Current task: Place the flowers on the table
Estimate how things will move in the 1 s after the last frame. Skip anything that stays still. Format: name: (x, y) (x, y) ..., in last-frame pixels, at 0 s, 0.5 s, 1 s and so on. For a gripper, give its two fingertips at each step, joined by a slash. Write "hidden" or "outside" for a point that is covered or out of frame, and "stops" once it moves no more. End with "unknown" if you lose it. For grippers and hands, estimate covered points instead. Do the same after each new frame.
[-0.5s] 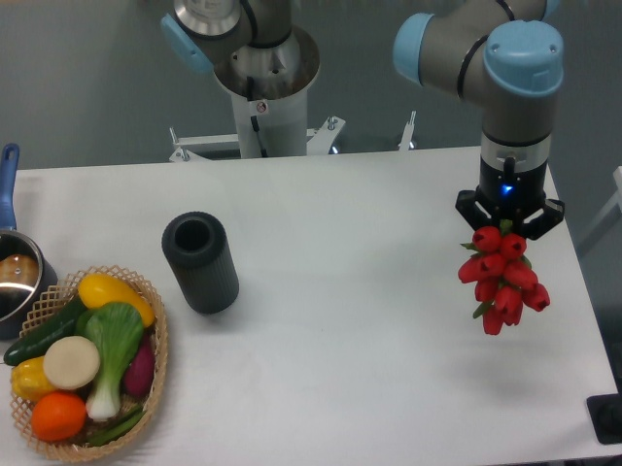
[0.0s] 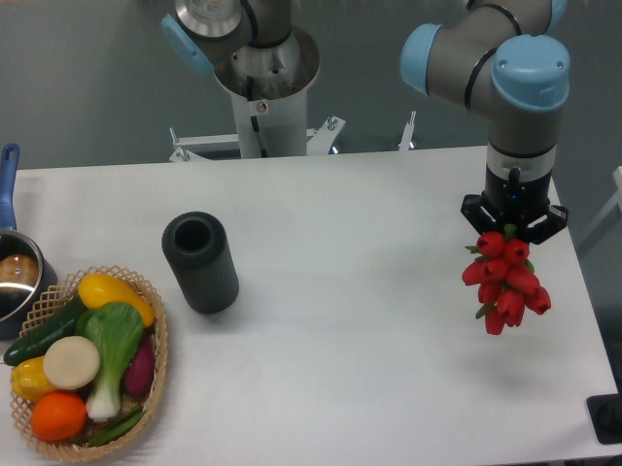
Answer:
red tulip bouquet: (506, 275) (481, 294) (457, 313)
black robot gripper: (500, 242)/(519, 244) (477, 266)/(497, 268) (454, 285)/(473, 287)

